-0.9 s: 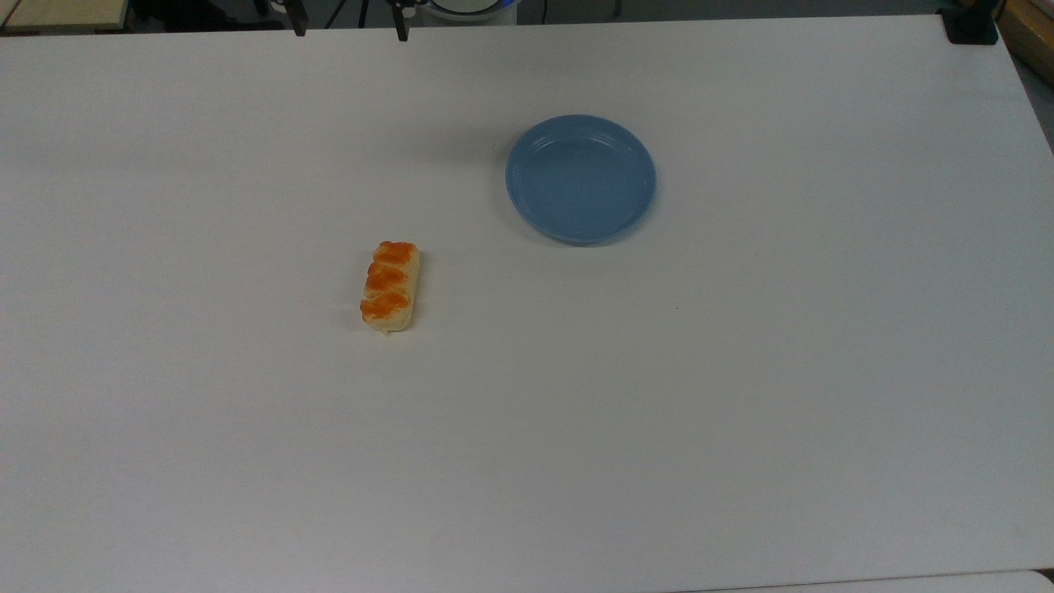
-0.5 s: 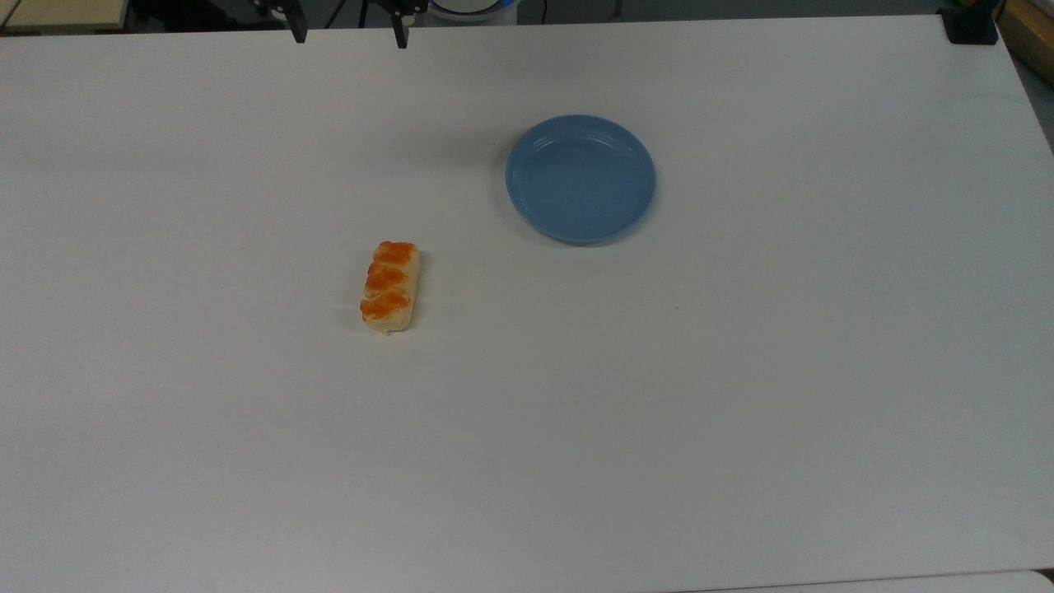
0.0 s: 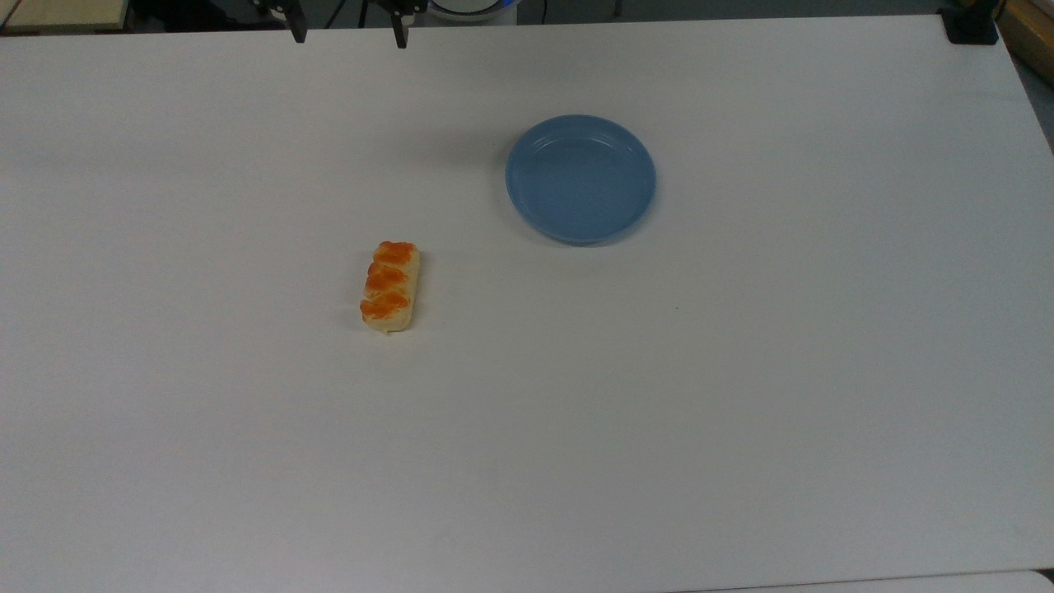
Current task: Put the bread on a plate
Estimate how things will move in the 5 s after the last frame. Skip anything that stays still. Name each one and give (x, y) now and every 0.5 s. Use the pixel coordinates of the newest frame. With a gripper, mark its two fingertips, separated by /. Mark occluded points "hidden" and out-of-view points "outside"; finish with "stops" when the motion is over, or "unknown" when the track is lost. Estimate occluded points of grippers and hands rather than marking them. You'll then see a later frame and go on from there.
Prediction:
golden bread roll: (390, 287) (390, 287) (390, 287) (390, 287) (390, 287) (390, 287) (391, 287) (394, 285) (396, 271) (424, 233) (498, 191)
gripper: (306, 37)/(397, 41) (309, 40)/(400, 43) (297, 112)/(385, 118) (311, 204)/(392, 212) (357, 254)/(431, 259) (365, 264)/(436, 269) (367, 276)/(434, 281) (382, 282)/(424, 286) (381, 261)/(416, 264) (392, 226)/(427, 228) (485, 182)/(519, 180)

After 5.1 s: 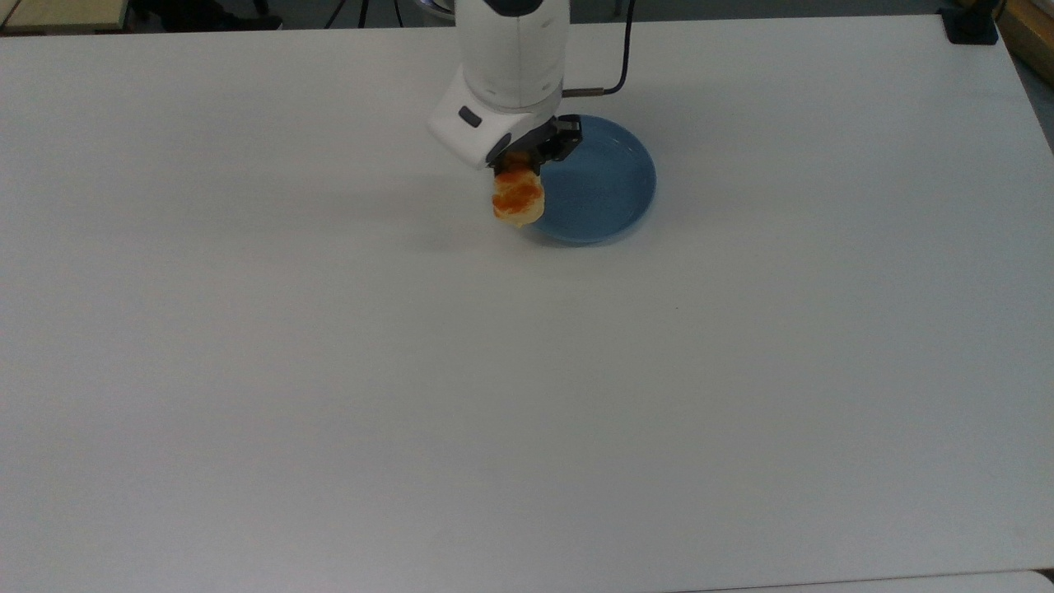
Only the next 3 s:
golden bread roll: (519, 181) (576, 162) stops
gripper: (504, 170)/(538, 168) (565, 150)/(597, 148) (573, 147)/(617, 145) (553, 143)/(621, 142) (457, 106)/(538, 115) (341, 93)/(428, 104) (311, 82)/(400, 89)

